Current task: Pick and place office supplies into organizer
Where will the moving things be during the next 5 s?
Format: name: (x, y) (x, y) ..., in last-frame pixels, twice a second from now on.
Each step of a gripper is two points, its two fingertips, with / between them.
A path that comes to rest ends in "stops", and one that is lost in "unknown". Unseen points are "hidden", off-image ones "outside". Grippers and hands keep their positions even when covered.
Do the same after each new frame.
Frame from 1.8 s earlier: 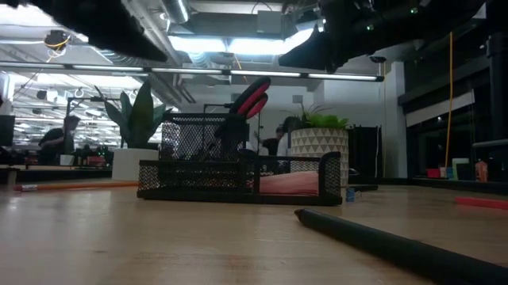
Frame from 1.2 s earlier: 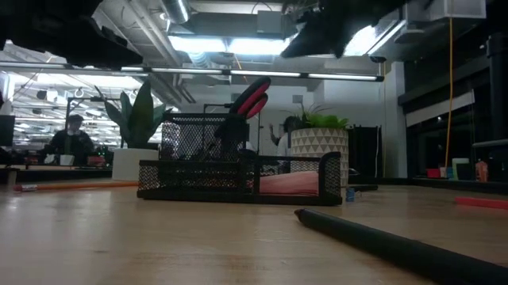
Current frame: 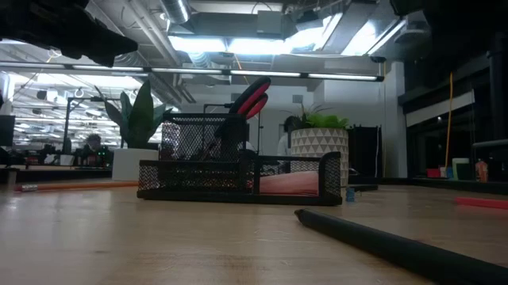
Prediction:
red plastic clip: (484, 203) (484, 203) (484, 203) (484, 203) (484, 203) (484, 203) (464, 197) (437, 188) (400, 159) (332, 87) (280, 72)
robot's right gripper: (430, 85)/(432, 87) (445, 124)/(449, 124) (479, 153)/(488, 151) (489, 202)/(500, 199) (484, 216)/(496, 213) (488, 215)/(493, 214) (474, 204)/(478, 203) (436, 188)/(439, 189) (402, 155)/(405, 156) (329, 82)/(331, 86) (282, 75)/(283, 80)

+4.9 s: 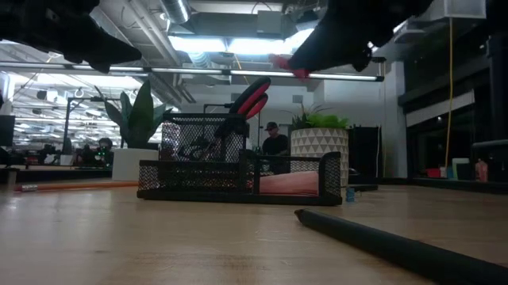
red plastic clip: (291, 66) (239, 93) (206, 125) (207, 126) (194, 169) (188, 190) stops
robot's left gripper: (141, 57)/(139, 56) (141, 57)/(140, 56) (141, 57)/(140, 56) (141, 57)/(140, 56) (142, 55)/(140, 54) (142, 53)/(141, 52) (137, 57)/(137, 57) (147, 74)/(147, 74) (147, 102)/(147, 102) (96, 149)/(96, 149) (90, 153)/(90, 153)
robot's right gripper: (288, 63)/(289, 68) (238, 88)/(239, 93) (205, 118)/(207, 121) (205, 121)/(208, 124) (204, 121)/(211, 128) (221, 60)/(223, 71) (290, 44)/(290, 44) (324, 79)/(324, 79) (334, 107)/(334, 107) (341, 105)/(341, 105) (340, 105)/(340, 105)

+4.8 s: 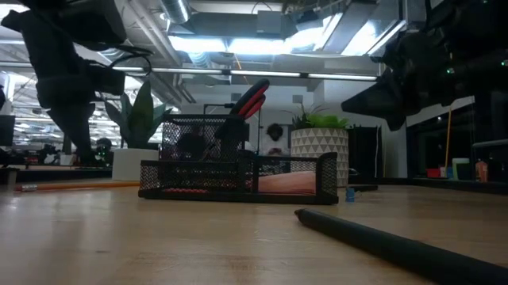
orange pencil: (82, 186) (82, 186) (82, 186) (82, 186) (82, 186) (82, 186) (84, 184) (88, 179) (93, 173) (105, 157) (141, 118)
robot's left gripper: (88, 154)/(88, 154) (92, 150)/(92, 150) (98, 154)/(100, 155) (103, 155)/(108, 155) (97, 173)/(102, 177) (97, 190)/(103, 193) (97, 191)/(104, 195) (101, 194)/(104, 195) (107, 190)/(107, 190) (132, 152)/(133, 152) (160, 112)/(160, 112)
robot's right gripper: (340, 104)/(340, 104) (339, 107)/(339, 107) (340, 113)/(340, 113) (342, 119)/(342, 119) (343, 118)/(343, 119) (343, 119)/(343, 119) (343, 119)/(343, 119) (341, 114)/(341, 114) stops

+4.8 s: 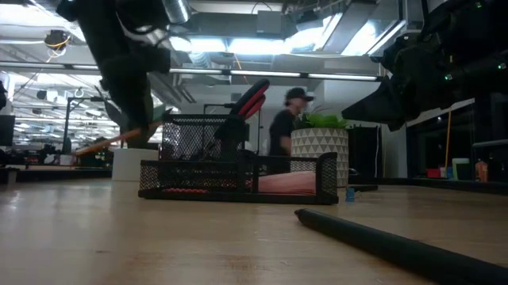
orange pencil: (120, 138) (173, 88) (202, 49) (210, 36) (225, 58) (219, 84) (206, 110) (212, 143) stops
robot's left gripper: (147, 130)/(147, 129) (185, 77)/(185, 77) (208, 39)/(207, 39) (218, 20)/(217, 19) (234, 54)/(234, 53) (223, 73)/(222, 72) (214, 90)/(213, 89) (218, 101)/(215, 97) (219, 76)/(216, 71) (194, 49)/(189, 43) (189, 78)/(188, 76)

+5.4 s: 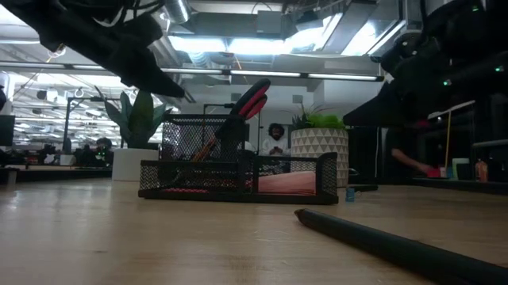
black pen: (359, 188) (359, 188) (359, 188) (359, 188) (359, 188) (359, 188) (361, 188) (368, 188) (375, 188) (331, 144) (287, 99)
robot's left gripper: (183, 96)/(183, 94) (182, 102)/(183, 102) (199, 100)/(200, 101) (199, 116)/(199, 117) (203, 109)/(202, 106) (202, 111)/(200, 110) (202, 112)/(201, 111) (203, 111)/(202, 109) (203, 111)/(202, 110) (204, 108)/(203, 108) (207, 103)/(206, 103)
robot's right gripper: (341, 118)/(341, 119) (334, 123)/(334, 124) (343, 124)/(343, 124) (355, 121)/(353, 121) (365, 159)/(356, 154) (361, 188)/(351, 183) (372, 198)/(362, 196) (371, 197)/(366, 197) (359, 196)/(359, 196) (333, 155)/(333, 155) (277, 85)/(277, 85)

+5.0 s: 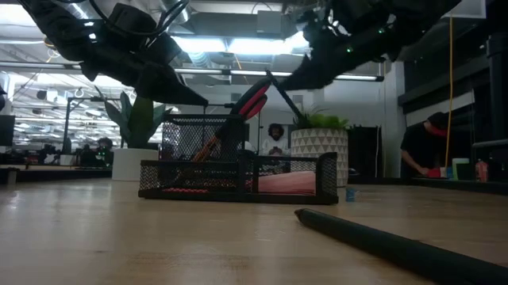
black pen: (287, 99) (268, 80) (247, 54) (229, 50) (211, 64) (202, 76) (204, 104) (200, 136) (190, 135) stops
robot's left gripper: (207, 103)/(206, 103) (209, 96)/(207, 96) (210, 84)/(208, 84) (209, 87)/(207, 87) (209, 87)/(207, 87) (209, 87)/(207, 87) (209, 87)/(207, 87) (207, 93)/(205, 92) (204, 99)/(202, 98) (195, 120)/(193, 121) (169, 145)/(165, 144)
robot's right gripper: (277, 85)/(277, 85) (263, 70)/(263, 71) (249, 31)/(249, 31) (209, 24)/(210, 25) (200, 32)/(200, 33) (199, 51)/(199, 52) (197, 49)/(200, 56) (197, 44)/(199, 55) (211, 12)/(211, 21) (227, 39)/(228, 40) (237, 63)/(237, 63)

